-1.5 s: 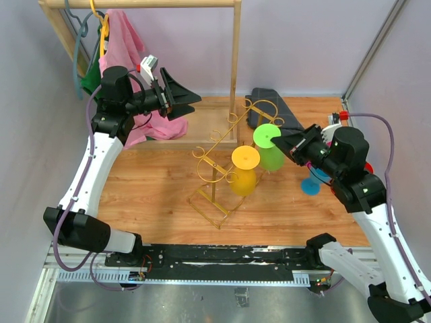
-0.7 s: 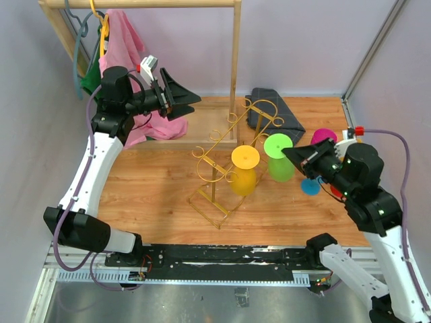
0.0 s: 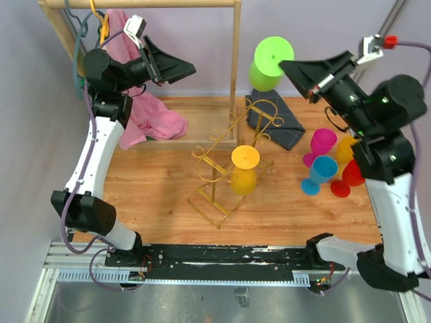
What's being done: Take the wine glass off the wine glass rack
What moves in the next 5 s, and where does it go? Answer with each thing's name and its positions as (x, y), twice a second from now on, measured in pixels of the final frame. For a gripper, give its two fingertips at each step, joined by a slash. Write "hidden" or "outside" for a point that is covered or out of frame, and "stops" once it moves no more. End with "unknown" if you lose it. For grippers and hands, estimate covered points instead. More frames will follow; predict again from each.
green plastic wine glass: (271, 64) (249, 55) (230, 49) (227, 54) (223, 60) (213, 63) (201, 65) (203, 47) (228, 48) (265, 91) (295, 154)
robot's left gripper: (194, 69)/(193, 64) (202, 59)/(197, 65) (200, 65)/(195, 78) (199, 62)/(195, 77) (199, 60)/(195, 75) (195, 62)/(194, 66) (185, 76)/(184, 77) (181, 59)/(181, 60) (216, 51)/(216, 51) (253, 101)/(253, 102) (281, 162)/(281, 163)
robot's right gripper: (283, 63)/(283, 63) (253, 42)/(253, 42) (264, 58)/(263, 58) (274, 62)/(273, 62) (251, 69)/(250, 69) (255, 68)/(255, 68) (249, 66)/(248, 66) (252, 79)/(233, 79) (340, 117)/(342, 116) (362, 119)/(392, 134) (398, 129)/outside

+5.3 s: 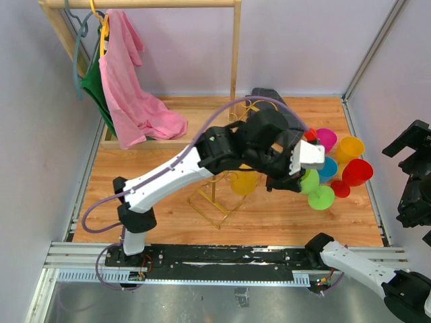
green plastic wine glass: (311, 186) (300, 185) (302, 191) (302, 193) (301, 196) (298, 199) (294, 201) stops
robot's left gripper: (301, 189)/(301, 190) (296, 196)/(296, 197) (298, 202)/(298, 203) (298, 205)/(297, 205) (295, 208)/(295, 209) (295, 206)/(293, 212) (300, 195)/(294, 213) (301, 194)/(295, 213) (303, 190)/(297, 209) (305, 188)/(299, 208) (309, 177)/(303, 200)
robot's right gripper: (407, 130)/outside (406, 138)/outside (398, 138)/outside (391, 138)/outside (387, 138)/(427, 156) (384, 138)/(423, 156) (382, 137)/(421, 155) (378, 136)/(416, 153) (372, 134)/(410, 150) (369, 131)/(407, 147) (373, 129)/(411, 146)

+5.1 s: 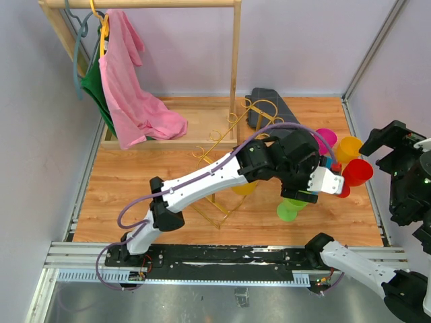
yellow plastic wine glass: (244, 170) (244, 170) (244, 170) (244, 170) (244, 170) (244, 170) (246, 170) (251, 168) (257, 171) (284, 158) (298, 134)
robot's left gripper: (310, 173)/(304, 196) (289, 104)/(295, 135) (168, 48)/(191, 64) (170, 85)/(186, 89) (188, 96)/(195, 91) (191, 94)/(196, 88) (192, 95)/(197, 88) (193, 95)/(197, 88) (193, 95)/(197, 88) (193, 82)/(195, 76) (193, 71)/(194, 68)
robot's right gripper: (375, 129)/(413, 146) (340, 100)/(377, 112) (275, 119)/(301, 126) (262, 146)/(275, 157) (261, 152)/(267, 161) (254, 155)/(259, 161) (258, 157)/(258, 157) (262, 156)/(262, 156) (270, 159)/(270, 159) (291, 153)/(291, 153) (326, 139)/(326, 139)

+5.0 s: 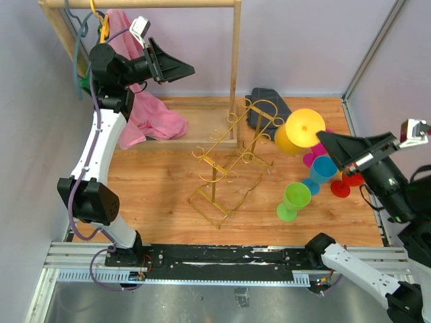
yellow plastic wine glass: (299, 131) (242, 74) (233, 56) (225, 56) (221, 55) (213, 56) (207, 58) (198, 58) (193, 58) (220, 60) (260, 71)
robot's left gripper: (193, 70)/(193, 67) (193, 78)/(189, 81) (186, 77)/(179, 91) (186, 66)/(178, 88) (194, 59)/(187, 79) (198, 62)/(189, 86) (192, 71)/(186, 85) (187, 82)/(187, 83) (178, 81)/(178, 82) (191, 53)/(191, 54) (249, 87)/(249, 88)
robot's right gripper: (317, 130)/(317, 130) (244, 66)/(244, 66) (268, 58)/(268, 58) (263, 58)/(262, 58) (259, 57)/(258, 57) (253, 56)/(253, 56) (257, 56)/(256, 56) (258, 60)/(253, 60) (313, 87)/(300, 86) (324, 105)/(336, 108) (345, 117)/(365, 129)

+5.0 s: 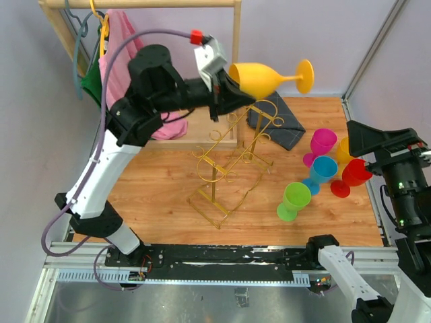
yellow plastic wine glass: (267, 79) (273, 143) (278, 205) (269, 207) (267, 207) stops
robot's left gripper: (256, 98)/(256, 98) (278, 178)/(278, 179) (268, 217)/(268, 217) (260, 227)/(260, 227) (256, 219)/(256, 219) (255, 219)/(255, 219) (256, 214)/(255, 215) (258, 206)/(252, 218) (277, 190)/(269, 206) (254, 79)/(260, 105) (143, 91)/(163, 103)
robot's right gripper: (352, 119)/(373, 133) (372, 141)/(399, 160) (374, 146)/(401, 166) (381, 152)/(408, 174) (384, 158)/(410, 179) (387, 158)/(412, 179) (388, 158)/(413, 179) (388, 158)/(413, 179) (383, 156)/(409, 176) (362, 131)/(392, 150) (321, 146)/(351, 156)

